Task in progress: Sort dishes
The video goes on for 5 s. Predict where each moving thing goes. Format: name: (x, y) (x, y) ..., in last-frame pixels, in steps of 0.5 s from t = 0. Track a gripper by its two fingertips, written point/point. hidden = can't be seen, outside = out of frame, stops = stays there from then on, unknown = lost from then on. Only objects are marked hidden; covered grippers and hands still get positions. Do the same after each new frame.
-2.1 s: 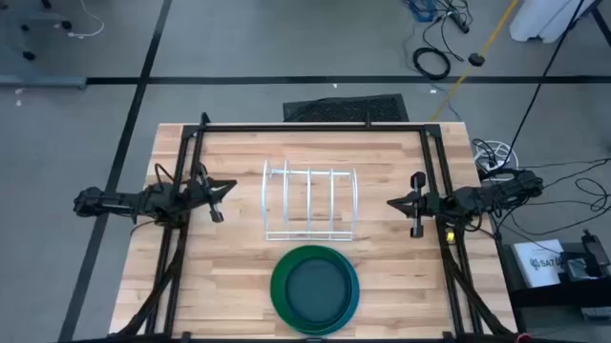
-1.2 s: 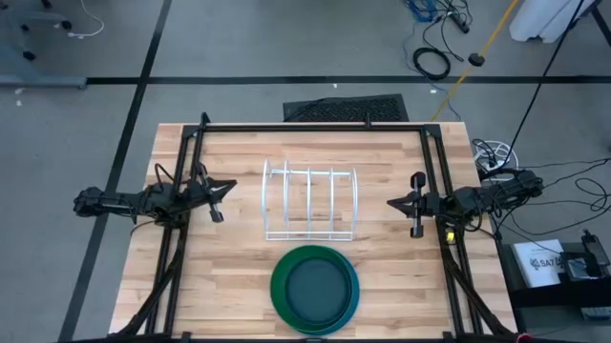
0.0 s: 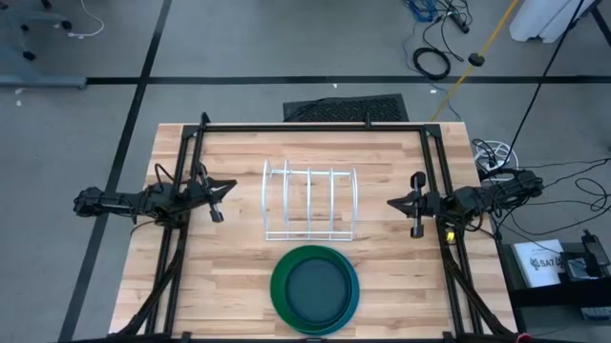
dark teal plate: (318, 291) (318, 291) (318, 291) (318, 291) (318, 291) (318, 291) (318, 291) (318, 291) (319, 291) (315, 283) (304, 265)
robot's right gripper: (387, 202)/(387, 202) (406, 182)/(406, 182) (363, 210)/(363, 210) (333, 258)/(332, 256) (325, 261)/(322, 249) (317, 261)/(316, 252) (316, 262)/(315, 254) (315, 259)/(315, 257) (313, 260)/(313, 260) (308, 251)/(308, 251) (294, 230)/(294, 230)

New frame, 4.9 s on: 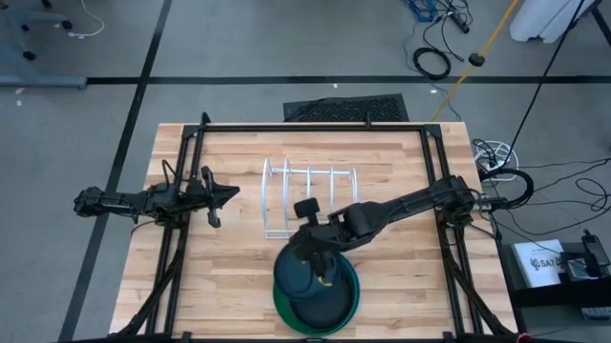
dark teal plate: (305, 270) (297, 247) (314, 217) (336, 209) (344, 207) (343, 206) (341, 203) (347, 199) (344, 199) (342, 200) (353, 194)
robot's left gripper: (239, 189)/(240, 191) (239, 190)/(239, 192) (230, 187)/(229, 195) (224, 169)/(224, 186) (280, 174)/(276, 192) (320, 181)/(312, 193) (329, 189)/(319, 198) (336, 190)/(327, 198) (333, 188)/(323, 195) (331, 190)/(321, 196) (326, 194)/(325, 194)
robot's right gripper: (297, 235)/(297, 235) (294, 210)/(294, 210) (323, 179)/(323, 179) (352, 169)/(352, 169) (352, 164)/(352, 164) (349, 165)/(349, 165) (344, 163)/(344, 163) (344, 161)/(344, 161) (340, 161)/(340, 161) stops

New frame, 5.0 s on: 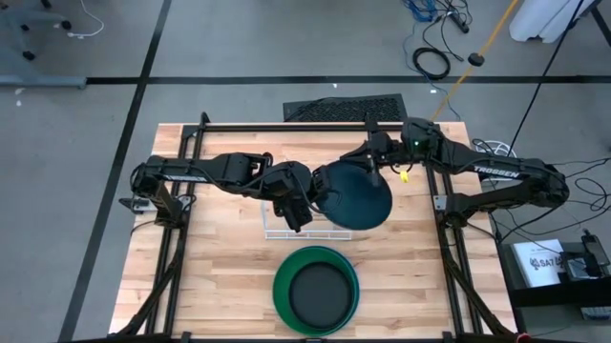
dark teal plate: (353, 194) (345, 191) (340, 187) (334, 182) (331, 181) (329, 183) (329, 184) (331, 184) (335, 185) (337, 189) (339, 194)
robot's left gripper: (326, 194)/(325, 194) (318, 190)/(316, 190) (313, 187)/(312, 188) (312, 183)/(311, 183) (308, 183)/(306, 183) (310, 182)/(307, 184) (314, 182)/(309, 183) (323, 179)/(315, 183) (327, 178)/(318, 182) (335, 168)/(323, 177) (331, 156)/(321, 166)
robot's right gripper: (339, 160)/(339, 160) (347, 155)/(347, 150) (359, 163)/(359, 160) (349, 177)/(349, 177) (338, 183)/(338, 183) (335, 185)/(335, 185) stops

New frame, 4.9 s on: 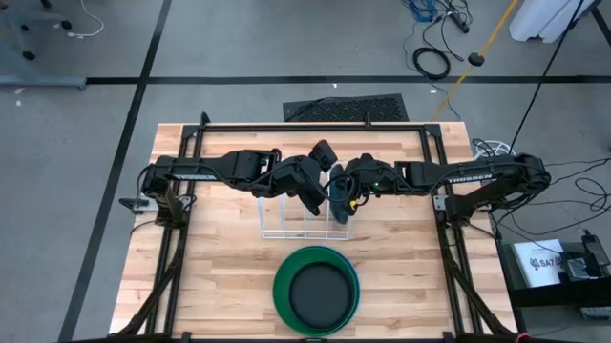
black plate: (320, 294) (320, 294) (320, 294) (320, 294) (320, 294) (319, 295) (315, 298) (310, 285) (308, 244) (307, 203) (308, 181)
robot's left gripper: (333, 157)/(322, 166) (313, 167)/(306, 182) (295, 197)/(287, 212) (293, 234)/(283, 246) (300, 254)/(294, 269) (301, 262)/(301, 275) (303, 264)/(303, 275) (306, 269)/(306, 270) (312, 237)/(312, 238) (284, 165)/(285, 166) (287, 159)/(288, 159)
robot's right gripper: (334, 184)/(334, 184) (334, 182)/(334, 182) (341, 191)/(341, 191) (344, 190)/(344, 190) (343, 192)/(343, 192) (341, 196)/(341, 196) (342, 199)/(342, 199) (342, 198)/(342, 198) (342, 198)/(342, 198) (344, 187)/(344, 185) (341, 181)/(345, 166)

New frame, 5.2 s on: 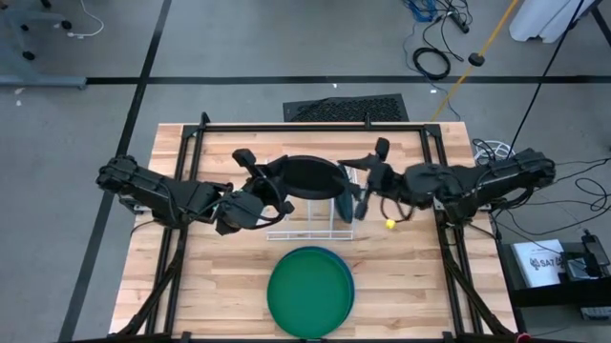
black plate: (309, 177) (307, 178) (311, 174) (324, 176) (323, 187) (321, 194) (316, 195) (309, 191) (317, 184) stops
robot's left gripper: (287, 156)/(288, 156) (285, 154)/(286, 155) (286, 157)/(289, 163) (269, 175)/(280, 193) (247, 190)/(257, 210) (253, 197)/(264, 217) (264, 209)/(275, 229) (266, 211)/(276, 230) (267, 211)/(276, 231) (271, 196)/(282, 215) (278, 212)/(286, 231)
robot's right gripper: (332, 175)/(337, 162) (312, 165)/(315, 158) (317, 159)/(317, 158) (335, 155)/(335, 155) (323, 178)/(322, 177) (319, 184)/(318, 183) (308, 181)/(308, 181) (301, 179)/(300, 178) (303, 176)/(298, 170) (317, 192)/(311, 186) (336, 251)/(330, 244)

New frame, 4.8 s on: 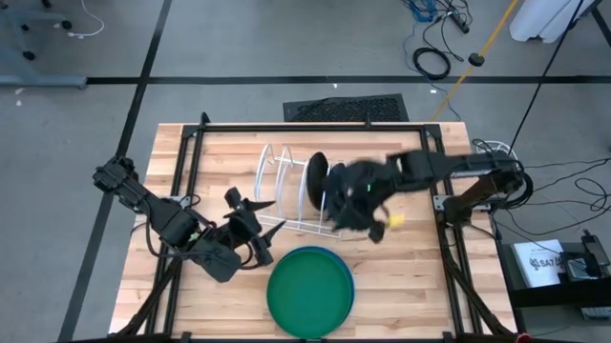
green plate: (309, 293) (309, 293) (309, 293) (309, 293) (309, 293) (311, 292) (300, 282) (297, 257) (301, 226) (305, 196) (306, 186)
blue plate: (312, 290) (312, 290) (312, 290) (312, 290) (312, 290) (313, 292) (288, 287) (278, 285) stops
robot's left gripper: (277, 201)/(286, 220) (277, 252)/(282, 269) (269, 251)/(275, 266) (279, 246)/(284, 260) (284, 254)/(287, 266) (285, 258)/(286, 264) (282, 247)/(282, 248) (270, 201)/(271, 202) (257, 163)/(257, 164) (267, 165)/(268, 166) (266, 169)/(268, 171)
robot's right gripper: (331, 229)/(325, 222) (338, 268)/(334, 260) (331, 282)/(329, 274) (330, 279)/(327, 270) (325, 269)/(322, 261) (325, 269)/(322, 260) (324, 268)/(322, 260) (320, 253)/(318, 245) (338, 184)/(343, 173) (328, 173)/(335, 158) (331, 160)/(331, 160)

